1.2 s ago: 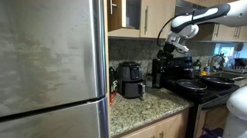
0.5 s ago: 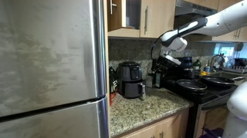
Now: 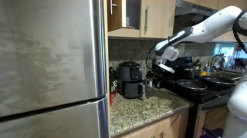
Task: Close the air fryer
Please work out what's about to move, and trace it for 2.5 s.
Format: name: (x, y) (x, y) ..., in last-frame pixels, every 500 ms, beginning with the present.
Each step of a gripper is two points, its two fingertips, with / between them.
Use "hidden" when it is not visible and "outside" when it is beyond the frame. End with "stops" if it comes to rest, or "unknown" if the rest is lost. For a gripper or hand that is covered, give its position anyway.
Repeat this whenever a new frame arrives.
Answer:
black robot gripper: (144, 83)/(156, 87) (141, 86)/(147, 88) (141, 86)/(144, 87) (140, 84)/(142, 85) (138, 83)/(140, 84) (137, 82)/(139, 83)

